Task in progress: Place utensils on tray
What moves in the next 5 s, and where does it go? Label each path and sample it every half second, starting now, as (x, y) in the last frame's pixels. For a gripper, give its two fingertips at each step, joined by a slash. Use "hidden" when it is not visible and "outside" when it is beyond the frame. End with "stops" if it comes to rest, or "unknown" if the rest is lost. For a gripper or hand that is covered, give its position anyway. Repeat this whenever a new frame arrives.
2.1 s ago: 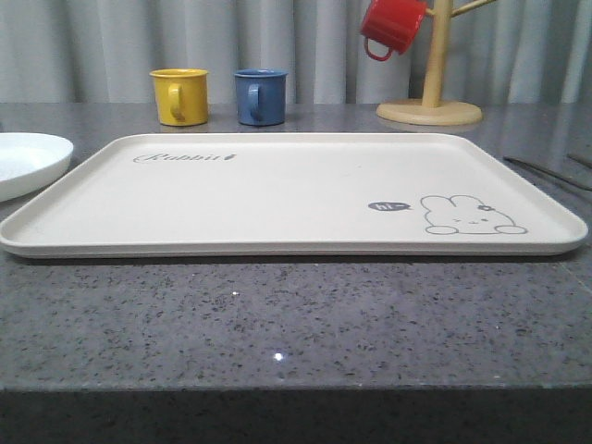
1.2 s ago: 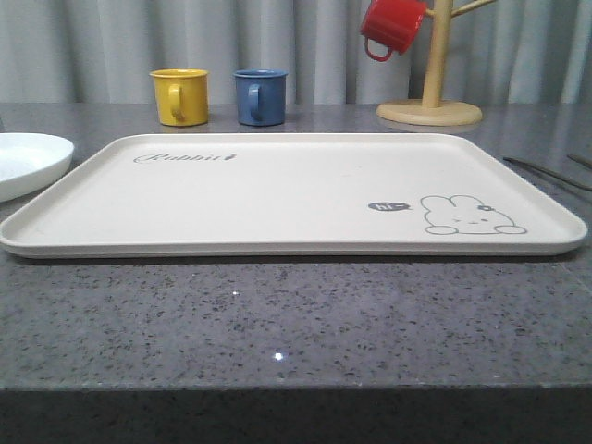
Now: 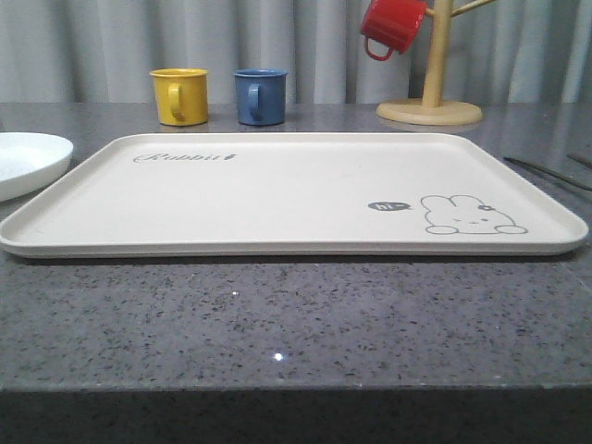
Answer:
white round plate: (30, 165) (30, 165) (30, 165) (30, 165) (30, 165) (29, 164) (23, 150) (16, 136) (100, 55) (188, 149) (198, 180)
robot's left gripper: outside outside outside outside outside outside outside outside (110, 10)/(111, 10) (248, 136)/(248, 137) (229, 171)/(247, 191)

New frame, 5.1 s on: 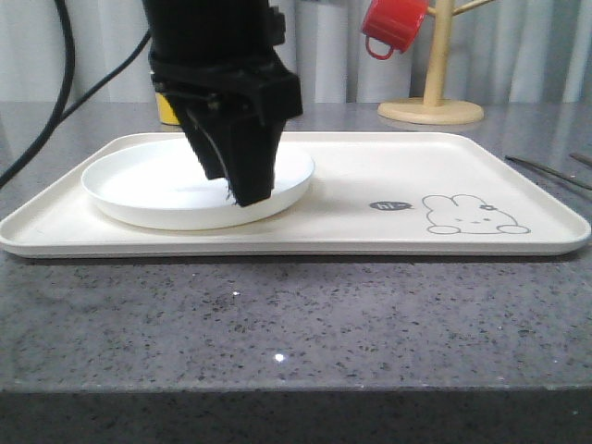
metal fork: (557, 175) (557, 175) (557, 175) (557, 175) (557, 175) (557, 175) (557, 175) (557, 175) (557, 175) (550, 168) (496, 127)
robot's left gripper: (230, 159)/(249, 179) (129, 35)/(129, 35) outside outside outside stops
robot's right gripper: outside outside outside outside outside outside outside outside (555, 175)/outside (572, 183)/(586, 183) outside

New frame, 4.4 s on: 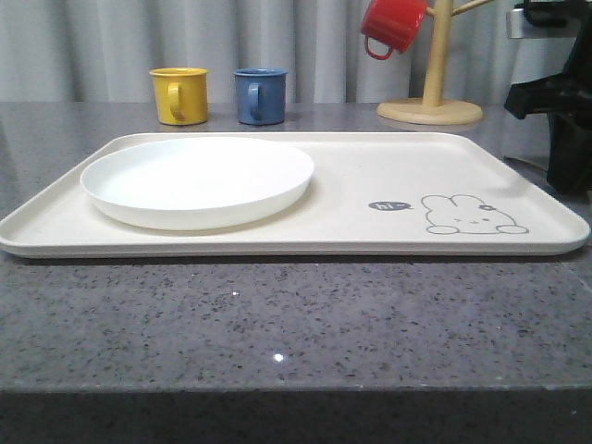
metal fork: (559, 175) (505, 133) (452, 92) (410, 126) (372, 180) (365, 191) stops
pair of metal chopsticks: (582, 161) (582, 161) (582, 161) (582, 161) (582, 161) (582, 161) (582, 161) (582, 161) (582, 161) (583, 155) (568, 123)
robot's right gripper: (564, 183)/outside outside (477, 62)/(487, 61) (365, 130)/(373, 130) (358, 169)/(366, 169) (340, 153)/(375, 154) (452, 23)/(492, 26) outside outside outside outside

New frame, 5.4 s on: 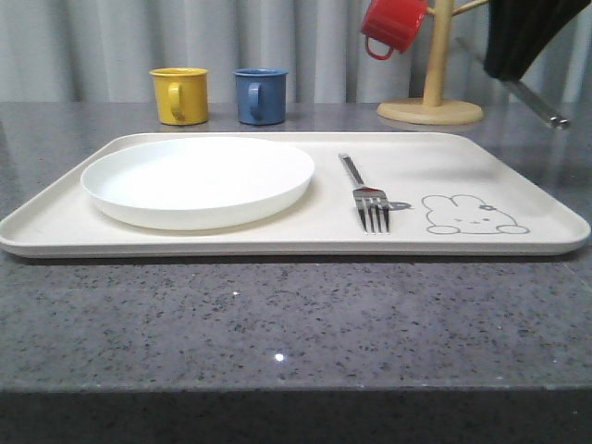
pair of metal chopsticks: (516, 87) (449, 172) (437, 190) (431, 194) stops
robot's right gripper: (513, 62)/(530, 63) (436, 148)/(452, 149) (423, 173)/(438, 174) (414, 135)/(457, 139) (565, 66)/outside outside outside outside outside outside outside

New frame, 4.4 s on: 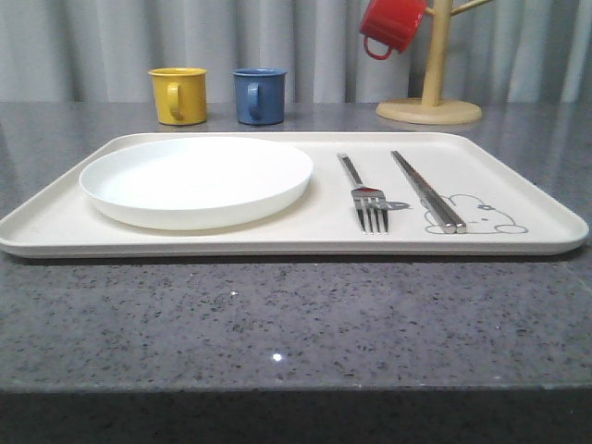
metal spoon: hidden hidden hidden (554, 95) (534, 138) (513, 181) (503, 199) stops
robot's right gripper: outside outside outside (518, 66)/(530, 67) (477, 142)/(488, 143) (473, 165)/(484, 166) (462, 166)/(493, 170) (474, 95)/(509, 100) outside outside outside

